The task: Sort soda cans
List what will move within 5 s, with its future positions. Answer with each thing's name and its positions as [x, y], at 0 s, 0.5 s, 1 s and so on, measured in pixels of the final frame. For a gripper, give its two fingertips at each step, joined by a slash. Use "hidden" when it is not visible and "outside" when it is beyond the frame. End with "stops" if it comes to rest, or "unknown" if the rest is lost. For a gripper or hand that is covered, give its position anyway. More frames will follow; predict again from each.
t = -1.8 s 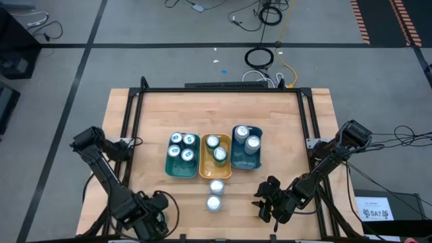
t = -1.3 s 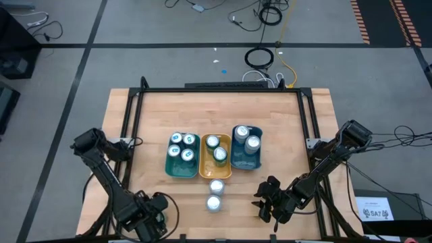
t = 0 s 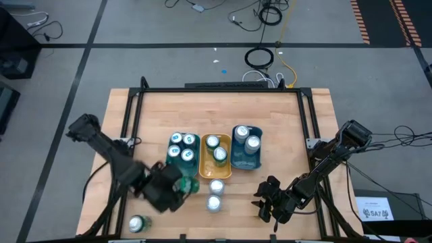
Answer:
green soda can: [187, 185] [205, 161] [213, 157] [212, 158] [211, 158] stops
robot's left gripper: [178, 180]/[186, 193] [197, 152]/[201, 166] [203, 147]/[206, 161] [207, 148]/[210, 161] [207, 147]/[212, 160] [210, 147]/[215, 161] [205, 142]/[211, 157] [183, 138]/[194, 152] [147, 176]/[162, 187] [131, 212]/[148, 220] [128, 215]/[144, 224]

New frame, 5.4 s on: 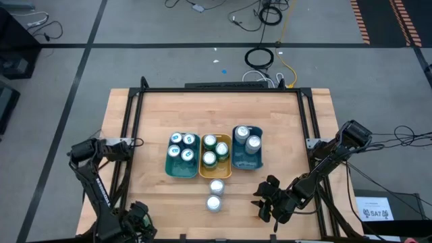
green soda can: [140, 223] [143, 224] [169, 200] [201, 172] [221, 158] [223, 164] hidden hidden hidden [222, 168] [222, 168]
robot's left gripper: [133, 220]/[148, 229] [137, 220]/[150, 226] [163, 193]/[174, 202] [203, 150]/[207, 163] [223, 145]/[223, 161] [224, 155]/[223, 170] [223, 160]/[222, 175] [222, 157]/[221, 174] [215, 150]/[219, 167] [207, 157]/[208, 177] [202, 177]/[204, 197]

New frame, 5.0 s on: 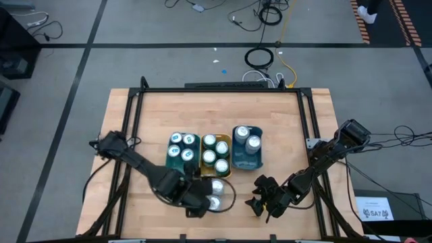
robot's left gripper: [202, 177]/[204, 197] [182, 175]/[182, 193] [173, 167]/[170, 185] [165, 157]/[160, 175] [162, 156]/[156, 173] stops
robot's right gripper: [245, 202]/[252, 192] [244, 203]/[253, 192] [232, 189]/[242, 174] [219, 176]/[234, 165] [211, 184]/[229, 177] [208, 187]/[225, 180] [213, 183]/[225, 178] [213, 191]/[230, 183] [216, 190]/[228, 185] [227, 186]/[240, 181] [232, 165]/[245, 158]

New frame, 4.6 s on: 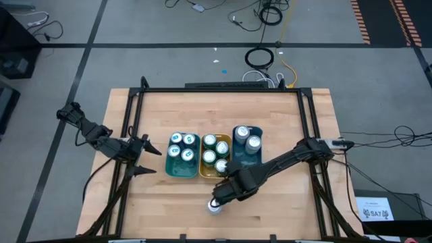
silver soda can: hidden hidden [251, 158] [247, 156] [242, 155] stops
robot's right gripper: [231, 183]/[244, 178] [233, 160]/[246, 153] [242, 156]/[254, 151] [237, 152]/[249, 146] [235, 155]/[248, 147] [234, 152]/[248, 146] [226, 182]/[239, 176] [208, 192]/[219, 186] [206, 198]/[221, 189] [205, 202]/[220, 194] [202, 208]/[217, 199]

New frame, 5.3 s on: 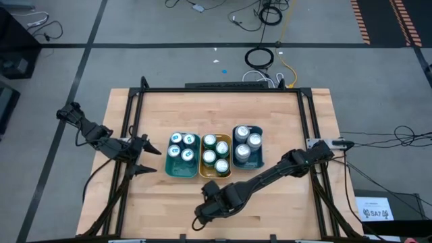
silver soda can: hidden hidden hidden [234, 186] [240, 178] [250, 166] [256, 158] stops
robot's right gripper: [205, 210]/[219, 200] [208, 212]/[220, 202] [214, 208]/[225, 200] [229, 195]/[242, 187] [234, 172]/[247, 163] [256, 159]/[269, 153] [251, 157]/[262, 150] [250, 157]/[263, 150] [255, 155]/[267, 148] [275, 166]/[283, 153] [277, 151]/[284, 134]

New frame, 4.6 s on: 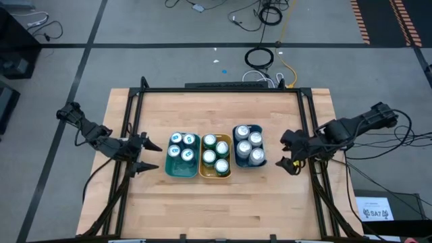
robot's left gripper: [163, 151]/[159, 167] [162, 146]/[159, 164] [155, 131]/[153, 149] [163, 132]/[164, 149] [169, 131]/[169, 147] [169, 126]/[170, 142] [172, 136]/[169, 153] stops
robot's right gripper: [276, 165]/[283, 151] [277, 147]/[283, 131] [271, 143]/[277, 128] [273, 136]/[279, 120] [273, 134]/[279, 119] [273, 136]/[278, 120] [273, 136]/[278, 120] [268, 145]/[270, 129] [266, 153]/[266, 138] stops

